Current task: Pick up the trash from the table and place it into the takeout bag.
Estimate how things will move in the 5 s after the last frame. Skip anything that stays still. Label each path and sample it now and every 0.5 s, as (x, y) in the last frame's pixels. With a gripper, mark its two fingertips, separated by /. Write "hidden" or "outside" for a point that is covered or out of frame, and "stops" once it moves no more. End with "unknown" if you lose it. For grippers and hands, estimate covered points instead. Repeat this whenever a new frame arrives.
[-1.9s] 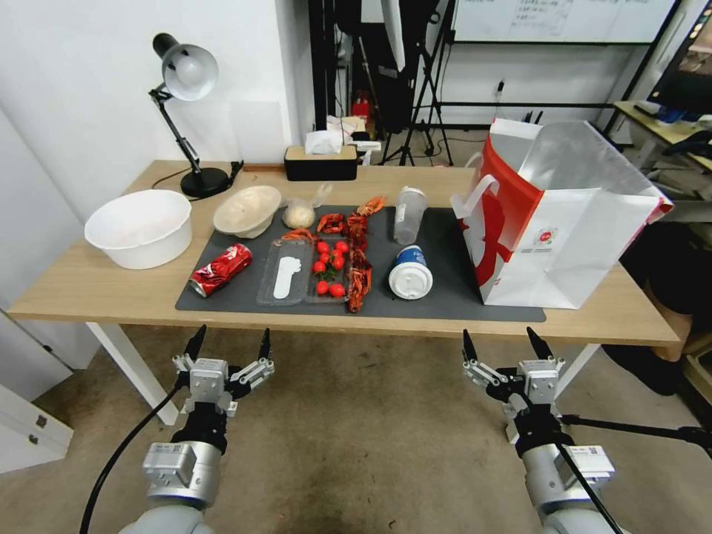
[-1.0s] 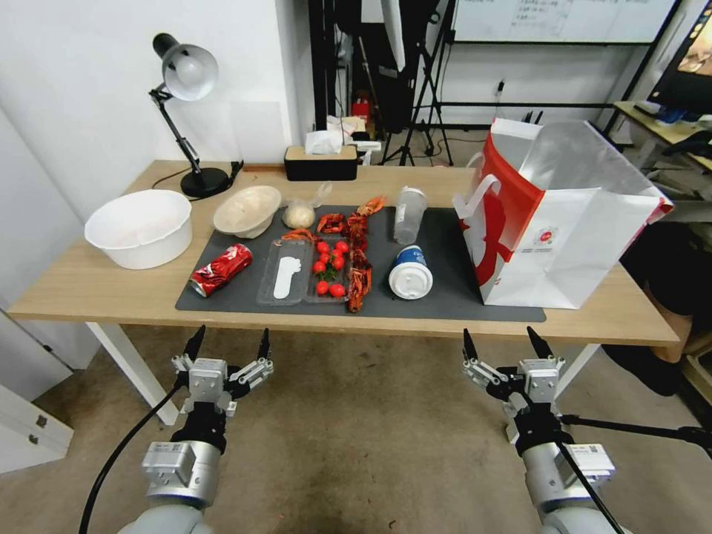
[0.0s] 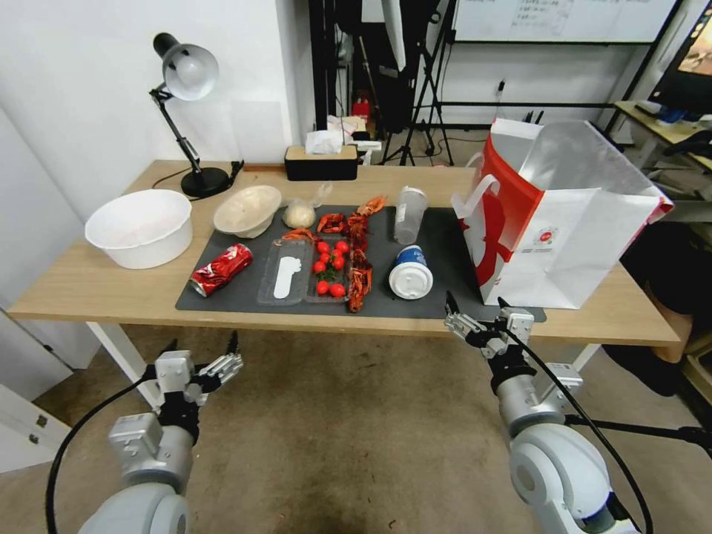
blue paper cup with white lid: (411, 273) (411, 273) (411, 273) (411, 272) (412, 252) (457, 216) (530, 178) (589, 148) hidden hidden hidden
robot's right gripper: (499, 296)/(450, 290) (454, 273)/(409, 268) (432, 270)/(388, 266) (428, 275)/(391, 272) (423, 264)/(394, 263) (460, 164)/(429, 163) (599, 126)/(561, 116) (599, 159)/(556, 147) (610, 163)/(552, 147) (601, 110)/(545, 94) (529, 176)/(469, 184)

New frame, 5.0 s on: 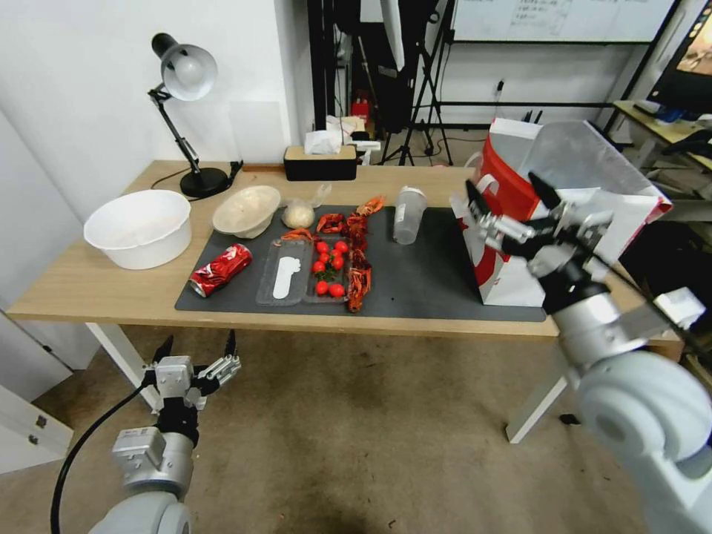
clear plastic cup: (409, 215) (409, 215) (409, 215) (409, 215) (409, 215) (409, 215) (409, 215) (409, 215) (406, 198) (397, 156) (388, 115)
robot's right gripper: (529, 176)/(469, 184) (517, 277)/(461, 283) (511, 321)/(458, 324) (497, 338)/(445, 341) (481, 314)/(430, 315) (433, 235)/(389, 232) (429, 222)/(386, 219) (426, 223)/(387, 218) (418, 228)/(392, 225) (411, 219)/(389, 216) (402, 139)/(376, 136)

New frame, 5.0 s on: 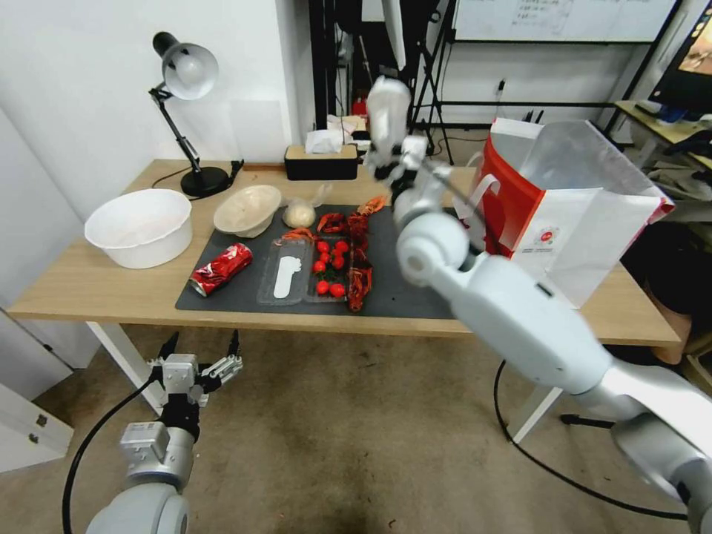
clear plastic cup: (388, 115) (542, 65) (582, 117) hidden hidden hidden hidden hidden hidden hidden hidden
robot's left gripper: (181, 333)/(237, 331) (186, 332)/(242, 332) (195, 333)/(250, 333) (199, 334)/(255, 336) (199, 336)/(255, 339) (195, 336)/(252, 338) (196, 337)/(251, 340) (194, 339)/(250, 341) (195, 340)/(250, 342) (193, 311)/(246, 318) (184, 270)/(229, 284)
robot's right gripper: (402, 139)/(376, 136) (560, 108)/(526, 102) (586, 144)/(551, 135) (604, 158)/(544, 140) (561, 105)/(503, 99) (513, 214)/(448, 233) (525, 297)/(462, 304) (524, 325)/(465, 326) (522, 342)/(466, 340) (524, 343)/(467, 340) (525, 337)/(467, 334)

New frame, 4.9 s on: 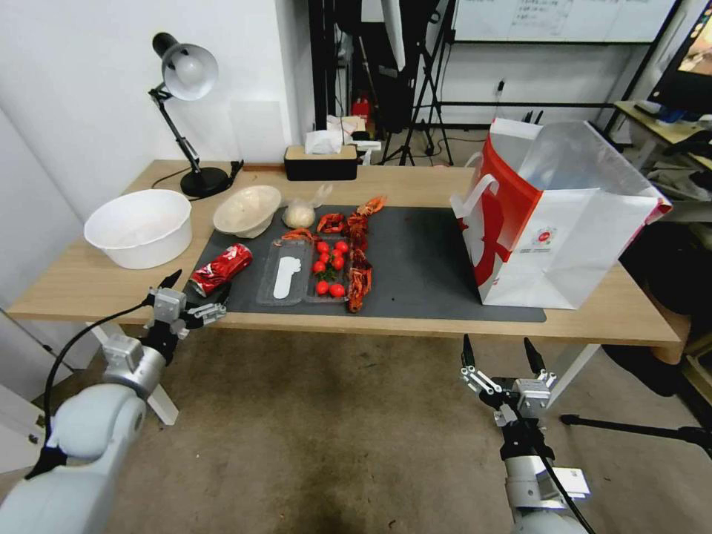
crushed red soda can: (221, 269) (221, 269) (221, 269) (217, 265) (249, 227) (291, 181) (362, 160) (432, 138) (474, 125) hidden hidden
robot's left gripper: (183, 271)/(230, 284) (187, 274)/(228, 287) (193, 277)/(229, 288) (199, 271)/(221, 279) (213, 240)/(237, 251) (270, 186)/(294, 204) (326, 157)/(346, 177) (410, 136)/(431, 155) (489, 123)/(510, 143) (531, 140)/(553, 159) (536, 138)/(568, 166)

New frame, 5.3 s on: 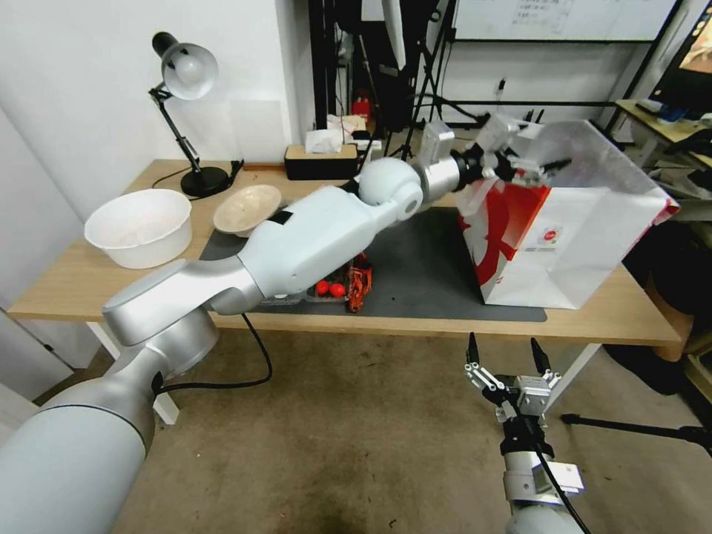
robot's left gripper: (527, 122)/(567, 156) (407, 85)/(448, 105) (247, 101)/(289, 115) (175, 163)/(225, 173) (134, 224)/(188, 227) (137, 290)/(191, 291) (137, 308)/(191, 309) (145, 314)/(198, 317) (153, 314)/(204, 318) (198, 256)/(244, 274) (208, 229)/(247, 254)

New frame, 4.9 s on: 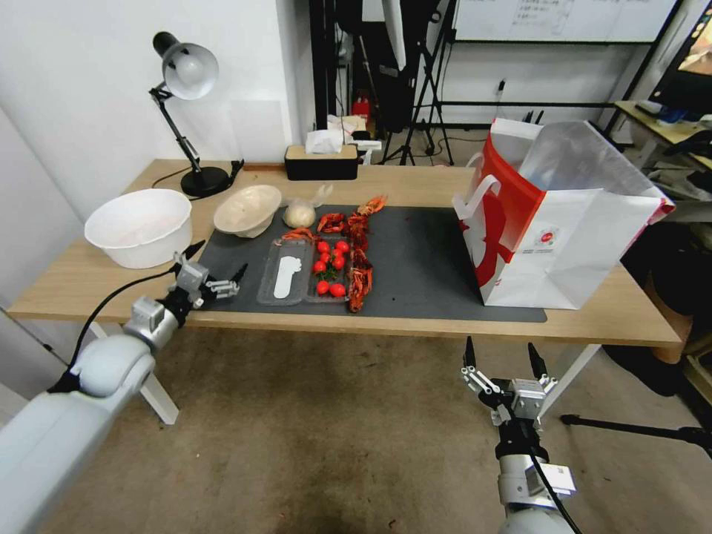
beige paper bowl: (247, 211) (247, 211) (247, 211) (246, 211) (243, 208) (264, 181) (344, 124) (454, 90) (533, 107) (613, 125) hidden
robot's left gripper: (206, 239)/(247, 262) (219, 215)/(256, 241) (230, 213)/(263, 240) (237, 217)/(252, 230) (247, 224)/(247, 224) (265, 198)/(266, 199) (354, 132)/(355, 132) (478, 93)/(479, 93) (599, 100)/(599, 100) (607, 136)/(614, 140) (548, 100)/(584, 114)
robot's right gripper: (529, 343)/(471, 336) (529, 343)/(471, 336) (531, 343)/(473, 336) (532, 343)/(474, 336) (532, 344)/(474, 337) (533, 344)/(476, 336) (534, 345)/(476, 337) (537, 344)/(479, 336) (540, 342)/(481, 333) (544, 341)/(485, 332) (545, 339)/(486, 330)

